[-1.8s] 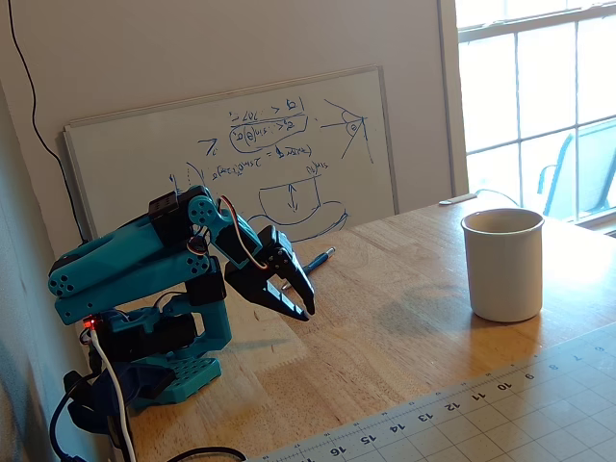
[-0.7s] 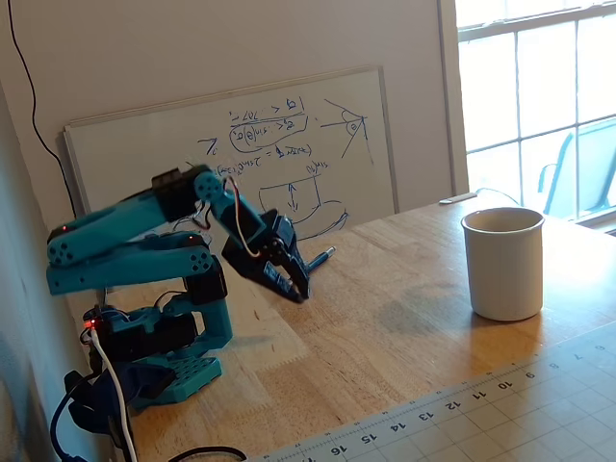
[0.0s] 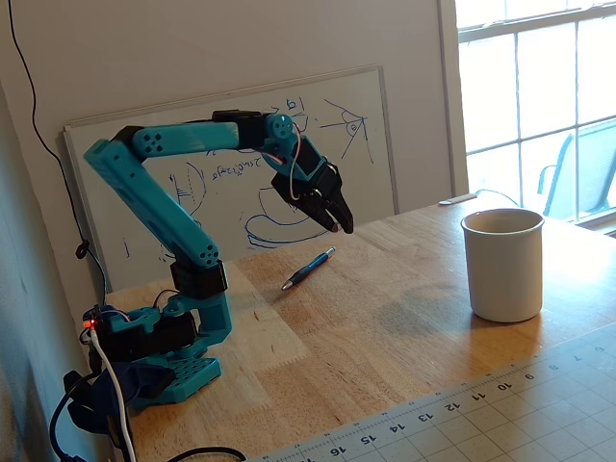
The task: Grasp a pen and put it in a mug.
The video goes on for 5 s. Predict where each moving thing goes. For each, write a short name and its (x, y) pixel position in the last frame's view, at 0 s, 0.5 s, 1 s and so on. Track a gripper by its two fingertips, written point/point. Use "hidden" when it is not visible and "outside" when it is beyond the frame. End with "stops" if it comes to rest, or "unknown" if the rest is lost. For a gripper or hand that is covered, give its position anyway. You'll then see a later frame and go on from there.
blue pen: (308, 269) (308, 269) (308, 269) (308, 269) (306, 269) (320, 250) (362, 203) (404, 157) (470, 105) (544, 113) (573, 127)
gripper: (339, 234)/(350, 234) (329, 236)/(341, 239) (313, 254)/(338, 257) (314, 259)/(339, 262) (315, 258)/(323, 259) (315, 258)/(323, 259) (339, 227)/(348, 229) (413, 131)/(421, 132) (487, 69)/(495, 69) (586, 39)/(593, 39) (601, 88)/(608, 90)

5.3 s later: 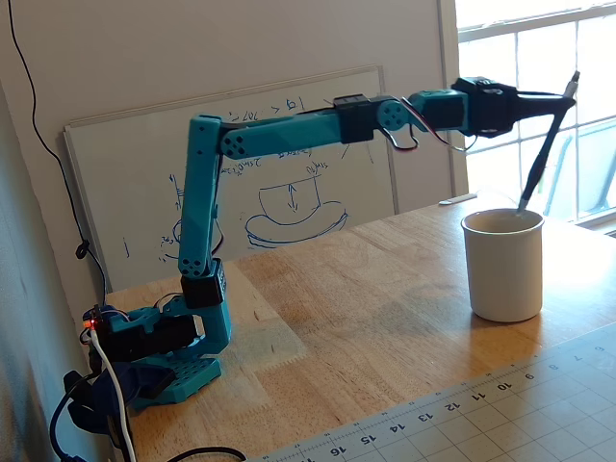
blue pen: (550, 142) (516, 155) (509, 165) (508, 175) (516, 226) (517, 246) (514, 245) stops
gripper: (566, 95)/(573, 98) (532, 118)/(539, 120) (531, 122)/(538, 125) (526, 121)/(533, 124) (529, 129)/(543, 135) (501, 75)/(520, 79) (431, 92)/(436, 87) (336, 193)/(343, 188) (292, 282)/(300, 278) (281, 314)/(288, 309) (299, 318)/(305, 312)

